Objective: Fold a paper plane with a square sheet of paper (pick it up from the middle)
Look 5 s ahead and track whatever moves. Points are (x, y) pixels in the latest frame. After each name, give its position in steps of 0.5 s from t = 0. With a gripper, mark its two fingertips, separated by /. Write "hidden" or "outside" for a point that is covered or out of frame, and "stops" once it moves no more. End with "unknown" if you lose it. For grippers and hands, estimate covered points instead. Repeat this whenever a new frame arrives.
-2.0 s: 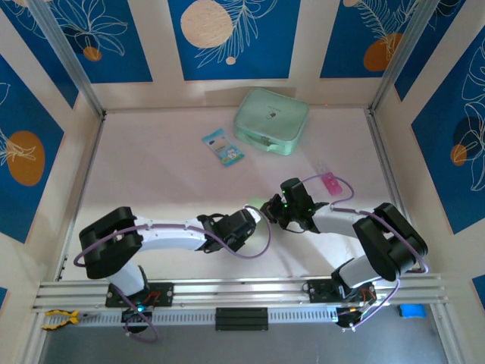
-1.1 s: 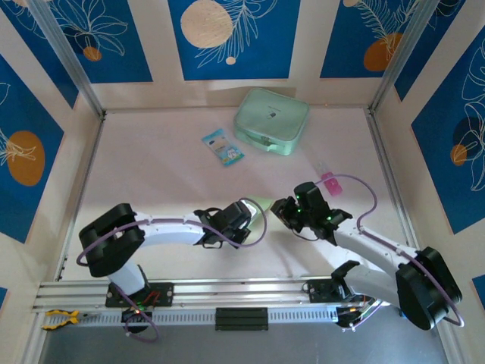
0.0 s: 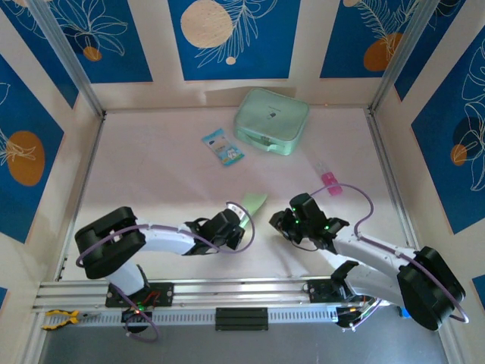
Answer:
robot's left gripper: (239, 230)/(240, 230) (242, 232)/(242, 233) (243, 232)/(244, 233) (243, 232)/(244, 232) (244, 232)/(244, 232) (243, 232)/(244, 232) (244, 232)/(244, 232) (243, 232)/(244, 231) (241, 234)/(241, 234) (238, 237)/(238, 237) (235, 241)/(236, 240)
robot's right gripper: (273, 222)/(278, 226) (264, 221)/(266, 223) (253, 220)/(255, 221) (251, 214)/(253, 215) (247, 214)/(248, 215) stops

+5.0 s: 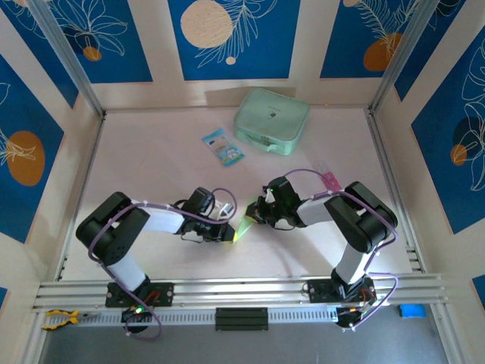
robot's left gripper: (235, 240)/(236, 240) (234, 241)/(234, 241) (232, 243)/(233, 243) (231, 244)/(231, 244) (224, 241)/(224, 241) (249, 225)/(250, 225) (246, 233)/(247, 233) (234, 243)/(235, 243) (226, 244)/(227, 244) (237, 230)/(238, 230) (243, 227)/(244, 227)

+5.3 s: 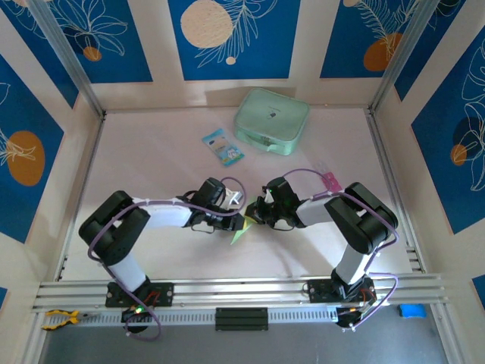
robot's left gripper: (245, 227)/(245, 227) (245, 228)/(245, 228) (243, 230)/(244, 230) (243, 229)/(244, 229) (243, 229)/(243, 229) (243, 229)/(243, 229) (242, 230)/(243, 230) (242, 231)/(243, 231) (246, 225)/(246, 225) (251, 225)/(251, 226) (238, 235)/(240, 235)
robot's right gripper: (247, 214)/(248, 215) (247, 214)/(248, 215) (257, 204)/(259, 205) (248, 217)/(250, 218) (256, 210)/(258, 211) (267, 202)/(268, 203) (274, 193)/(275, 195) (259, 208)/(259, 209) stops

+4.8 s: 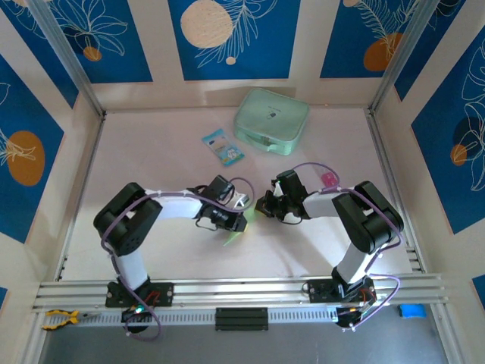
robot's left gripper: (244, 230)/(246, 230) (230, 243)/(231, 243) (231, 231)/(232, 231) (250, 222)/(250, 222) (248, 227)/(249, 227) (249, 227)/(249, 227) (249, 227)/(249, 227) (249, 226)/(249, 226) (244, 229)/(246, 229) (226, 218)/(231, 218) (223, 227)/(227, 227)
robot's right gripper: (257, 208)/(257, 209) (257, 209)/(258, 209) (257, 208)/(257, 209) (257, 208)/(257, 209) (257, 208)/(257, 209) (258, 208)/(258, 208) (254, 211)/(254, 212) (272, 206)/(272, 206) (269, 215)/(270, 216) (259, 228)/(262, 229) (250, 227)/(253, 229)

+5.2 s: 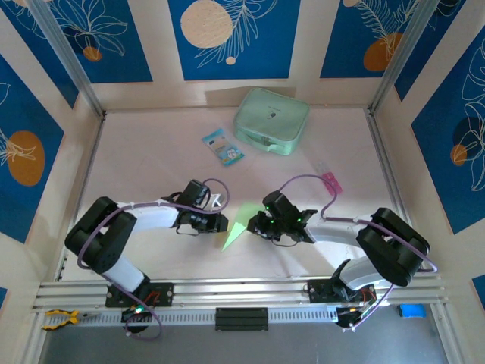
green paper plane: (243, 221) (243, 220) (242, 220) (242, 219) (227, 210) (220, 208) (218, 210) (217, 213) (217, 214) (218, 216) (221, 217)
robot's left gripper: (224, 228)/(228, 228) (227, 230)/(231, 229) (230, 231)/(233, 230) (235, 232)/(236, 232) (228, 221)/(229, 221) (209, 225)/(210, 225) (209, 225)/(211, 225) (211, 226)/(213, 226) (212, 228)/(215, 228) stops

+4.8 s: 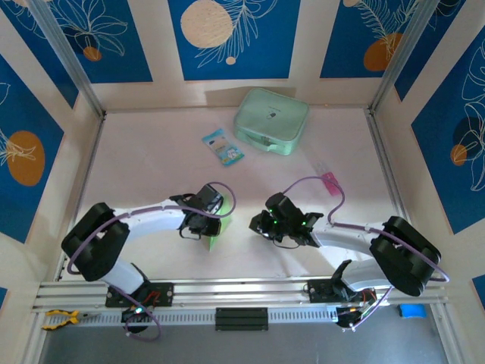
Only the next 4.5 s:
green paper plane: (219, 217) (223, 217) (229, 212) (231, 209) (229, 211) stops
robot's left gripper: (212, 230)/(216, 231) (215, 228)/(221, 229) (220, 224)/(228, 225) (222, 223)/(232, 223) (221, 223)/(231, 223) (218, 223)/(231, 222) (211, 212)/(225, 210) (163, 188)/(191, 185) (133, 180)/(161, 175) (139, 172)/(166, 173)
robot's right gripper: (252, 225)/(256, 228) (255, 228)/(259, 230) (261, 228)/(265, 231) (265, 229)/(269, 232) (265, 229)/(270, 232) (269, 229)/(274, 232) (283, 209)/(292, 215) (295, 183)/(322, 186) (300, 176)/(325, 174) (305, 172)/(330, 171)

